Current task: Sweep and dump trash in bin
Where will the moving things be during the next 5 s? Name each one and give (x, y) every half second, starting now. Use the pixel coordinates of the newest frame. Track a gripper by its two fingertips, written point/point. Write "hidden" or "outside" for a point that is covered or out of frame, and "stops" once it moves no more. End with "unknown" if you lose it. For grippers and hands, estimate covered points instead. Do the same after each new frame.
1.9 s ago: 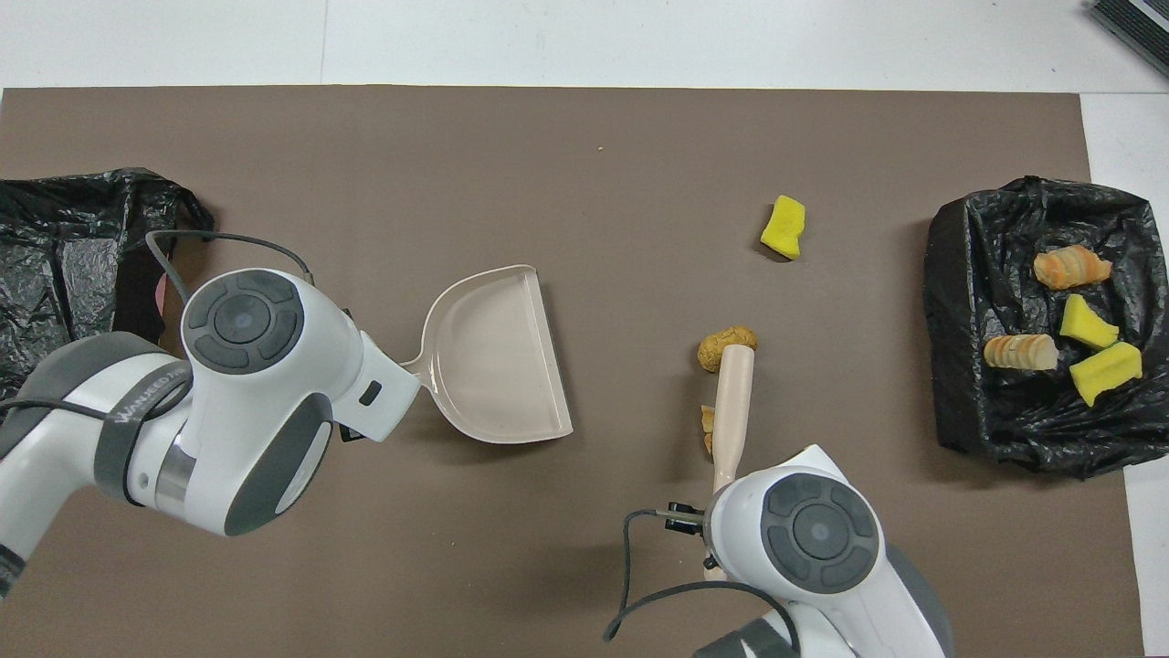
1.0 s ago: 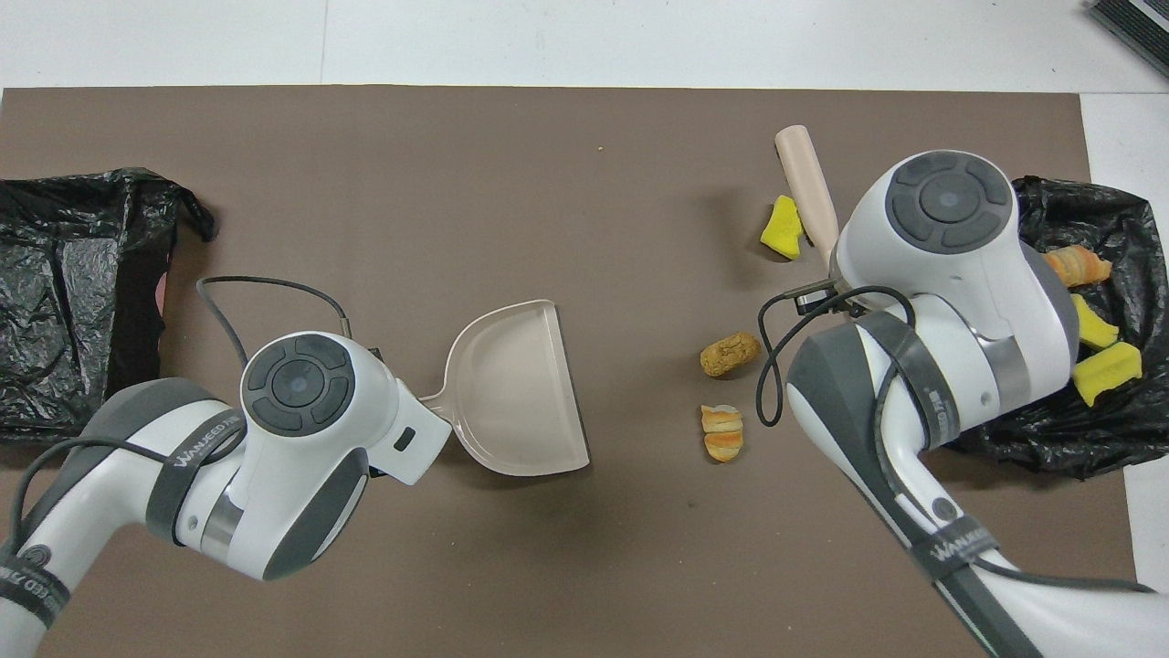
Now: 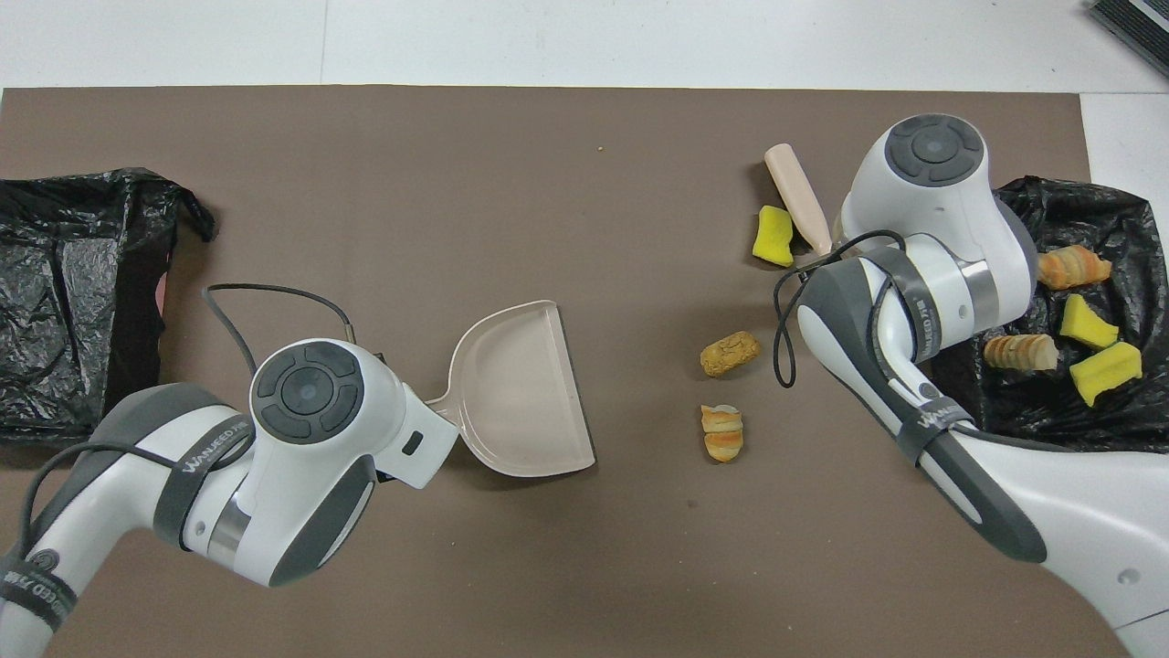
beige dustpan: (511, 391) (511, 391) (514, 383) (515, 380) (515, 380) (538, 395) (601, 423) (622, 424) stops
beige hand brush: (816, 232) (722, 287) (638, 350) (578, 390) (561, 412) (664, 403) (767, 412) (810, 397) (751, 405) (710, 421) (720, 435)
yellow and green sponge piece: (774, 234) (691, 291) (614, 345) hidden (541, 393) (564, 401) (623, 429) (642, 430) (648, 428) (635, 446) (624, 467)
brown oval nugget: (729, 353) hidden (729, 353) (729, 353) (729, 353) (729, 353) (729, 353) (729, 353) (699, 359) (646, 383) (608, 406)
robot's left gripper: (396, 431)/(391, 406) (398, 432)/(393, 407) (405, 426)/(400, 401) (409, 426)/(403, 402) (408, 426)/(402, 402) (425, 434)/(420, 410) (493, 468)/(488, 443) (521, 474)/(514, 450) stops
robot's right gripper: (851, 284)/(833, 290) (757, 337)/(739, 342) (674, 406)/(655, 412) (620, 450)/(601, 456) (592, 486)/(571, 491) (678, 477)/(656, 480) (797, 478)/(776, 479) (836, 461)/(815, 462) (783, 469)/(764, 472) (692, 508)/(674, 514) (743, 512)/(723, 515)

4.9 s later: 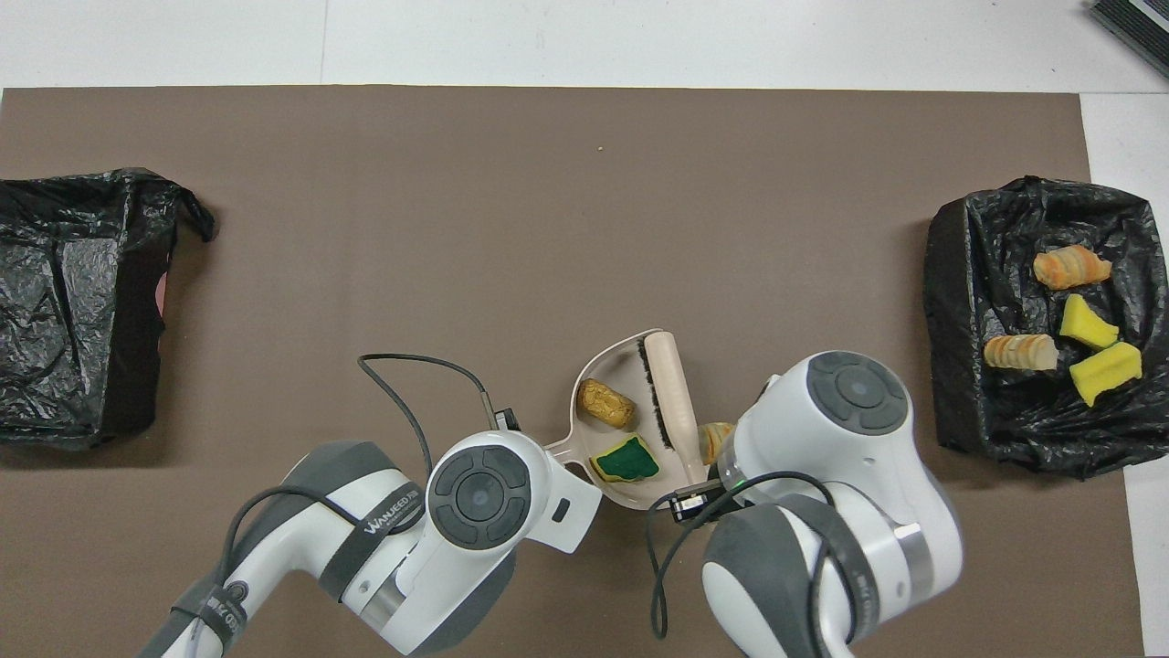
beige dustpan: (626, 424) (629, 437) (630, 439) (618, 429) (579, 382) (440, 316) (247, 272) (72, 296) (12, 336) (6, 361) (4, 359)
beige hand brush: (681, 433) (773, 445) (745, 466) (702, 469) (700, 459) (644, 486) (569, 529) (539, 551) stops
yellow and green sponge piece: (625, 461) (622, 473) (620, 473) (609, 465) (576, 418) (451, 350) (271, 306) (86, 328) (4, 351) hidden hidden
brown oval nugget: (606, 402) (608, 412) (608, 413) (595, 404) (548, 367) (403, 312) (208, 277) (55, 292) hidden hidden (53, 223)
striped croissant piece: (716, 442) (718, 446) (688, 452) (654, 443) (615, 387) (484, 307) (301, 251) (118, 270) (22, 310) (39, 311) (76, 299)
robot's left gripper: (527, 475)/(520, 451) (523, 478)/(518, 454) (522, 479)/(518, 454) (519, 484)/(512, 460) (500, 468)/(486, 447) (386, 406)/(366, 390) (178, 385)/(151, 375) outside outside outside outside
robot's right gripper: (717, 513)/(697, 518) (803, 510)/(785, 512) (784, 537)/(766, 540) (705, 544)/(686, 547) (732, 530)/(712, 531) (672, 556)/(651, 557) (582, 623)/(561, 625) (555, 633)/(535, 634) (556, 626)/(536, 627) (565, 596)/(525, 594) (655, 498)/(603, 487)

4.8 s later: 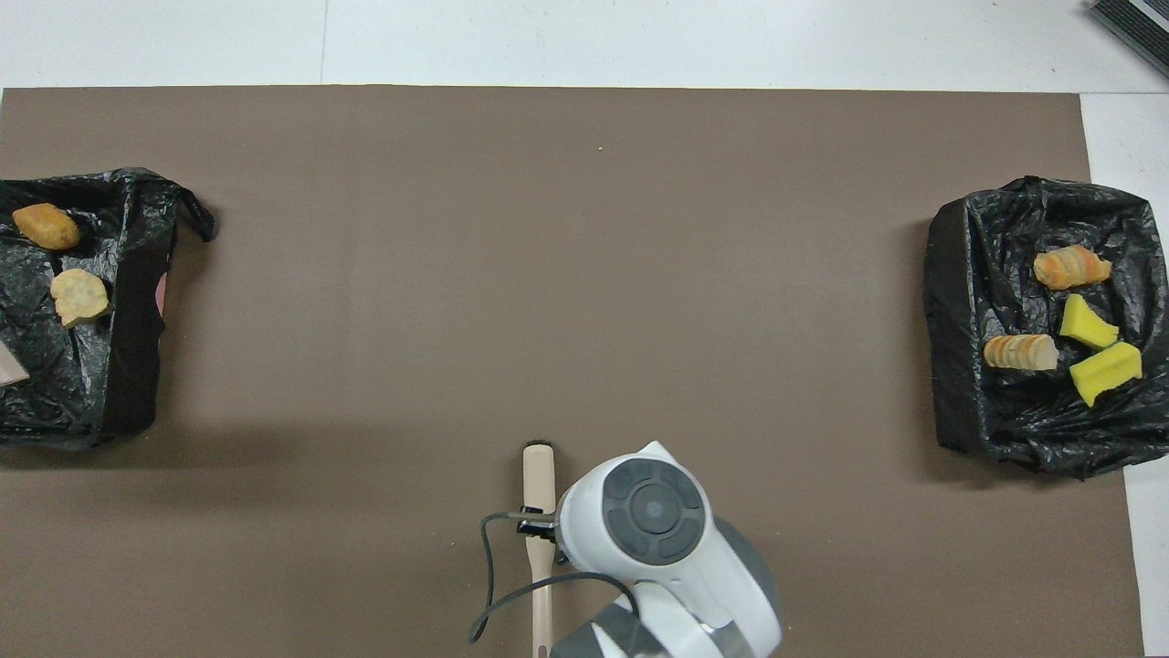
beige dustpan: (4, 364) (5, 352) hidden hidden (22, 228) (124, 180) (316, 172) (499, 206) (587, 258) (578, 275) (579, 280)
brown oval nugget: (46, 227) (63, 219) (69, 216) (69, 216) (69, 216) hidden hidden hidden (69, 216) stops
robot's left gripper: outside outside outside outside outside outside (281, 289)/(246, 279) (515, 319)/(488, 313) (582, 360)/(558, 356) (590, 371)/(552, 369) (510, 327)/(434, 327)
robot's right gripper: (595, 539)/(547, 532) (763, 453)/(690, 426) (882, 378)/(799, 350) (943, 331)/(854, 307) (1025, 295)/(924, 276) (1099, 291)/(990, 267) (1125, 324)/(1014, 297) stops

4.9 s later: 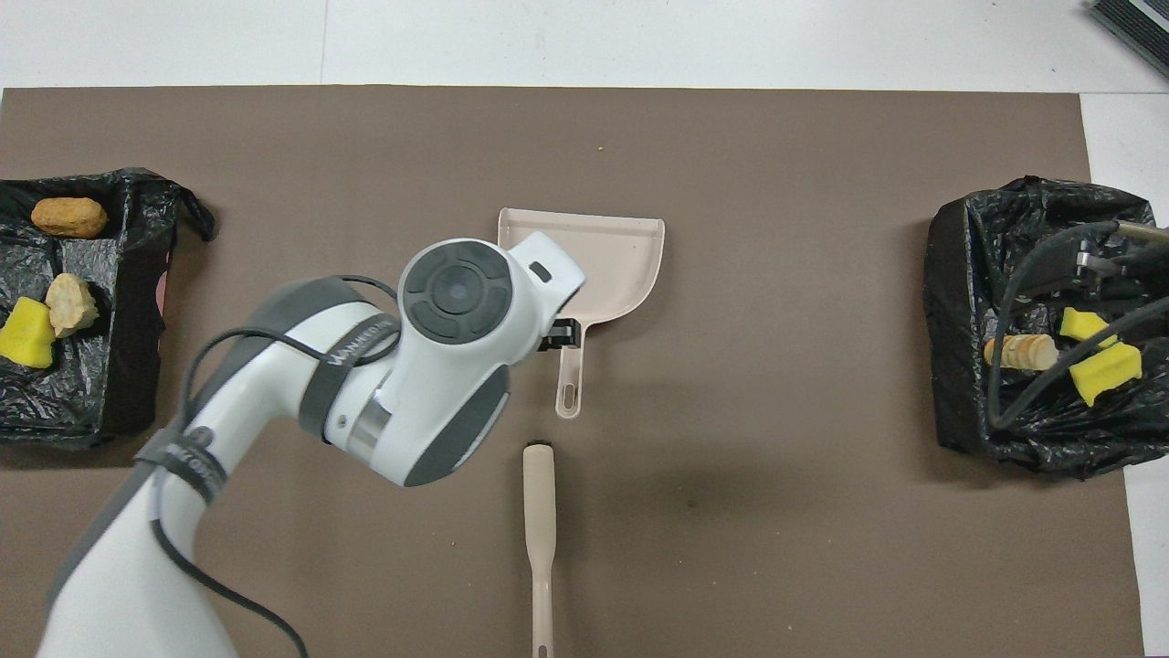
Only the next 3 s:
robot's left gripper: (554, 339)/(481, 340) (351, 322)/(265, 313) (172, 336)/(78, 319) (66, 355)/outside (60, 349)/outside (90, 351)/outside (98, 368)/outside
robot's right gripper: (1127, 331)/(1017, 303) (1122, 314)/(1012, 288) (1115, 314)/(1005, 288) stops

